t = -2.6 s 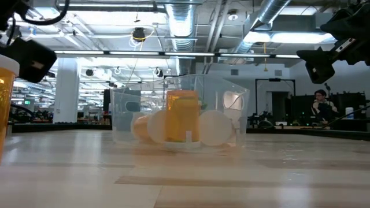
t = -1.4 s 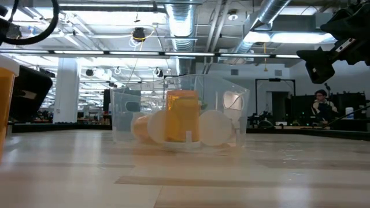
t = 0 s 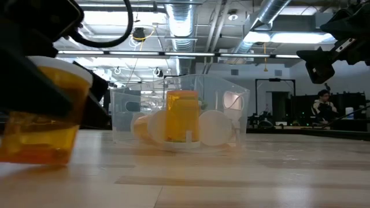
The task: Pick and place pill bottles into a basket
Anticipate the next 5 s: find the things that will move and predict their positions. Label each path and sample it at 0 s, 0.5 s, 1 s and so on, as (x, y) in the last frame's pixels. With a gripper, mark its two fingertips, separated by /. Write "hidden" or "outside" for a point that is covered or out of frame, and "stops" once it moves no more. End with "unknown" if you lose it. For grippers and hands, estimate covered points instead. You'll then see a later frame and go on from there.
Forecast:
orange pill bottle with white cap: (46, 111) (147, 57) (203, 48) (217, 70) (207, 100) (202, 114) (201, 117) stops
clear plastic basket: (180, 114) (190, 114) stops
orange pill bottle with white cap: (154, 127) (163, 127) stops
orange pill bottle with white cap: (215, 128) (221, 128) stops
robot's left gripper: (108, 114)/(77, 105) (191, 61)/(190, 40) (246, 12)/outside (235, 68)/(243, 61) (222, 92)/(230, 88) (215, 96)/(227, 93) (201, 59)/(212, 51) (156, 58)/(159, 49) (119, 46)/(113, 30) (105, 34)/(90, 12) (95, 26)/(74, 3)

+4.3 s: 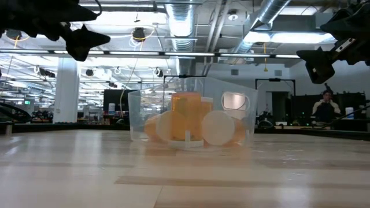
robot's left gripper: (110, 38)/(98, 18) (98, 32)/(80, 10) (94, 22)/(74, 1) (90, 25)/(67, 5) (85, 44)/(61, 28) stops

